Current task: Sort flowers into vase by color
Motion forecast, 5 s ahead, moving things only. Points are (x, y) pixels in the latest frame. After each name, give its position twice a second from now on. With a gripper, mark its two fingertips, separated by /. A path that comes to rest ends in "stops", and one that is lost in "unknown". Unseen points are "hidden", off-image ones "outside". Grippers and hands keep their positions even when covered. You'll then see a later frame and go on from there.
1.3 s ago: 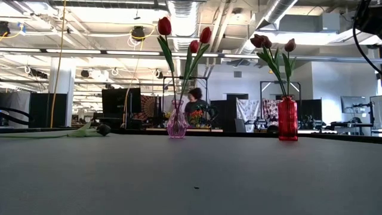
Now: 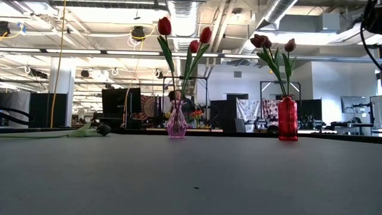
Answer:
dark tulip with green stem: (69, 133) (69, 133) (69, 133) (69, 133) (69, 133) (70, 134) (80, 117) (94, 95) hidden hidden hidden
robot's left gripper: outside (191, 20)/(191, 20) (130, 76)/(130, 76) (70, 109)/(76, 113) (58, 133)/(66, 138) (59, 138)/(65, 140) (69, 134)/(69, 134) (109, 83)/(109, 83) outside outside outside

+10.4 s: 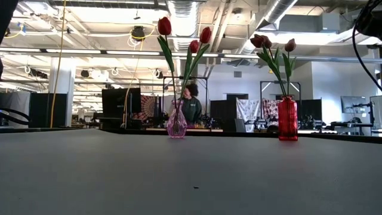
robot's left gripper: outside outside outside outside outside (119, 11)/(112, 3) (92, 36)/(84, 28) (96, 51)/(87, 43) (99, 54)/(93, 47) stops
robot's right gripper: outside outside outside outside (308, 37)/(308, 37) (281, 54)/(280, 54) (283, 68)/(283, 68) (292, 75)/(292, 75) (297, 84)/(296, 85) (298, 90)/(298, 91) (299, 90)/(298, 91)

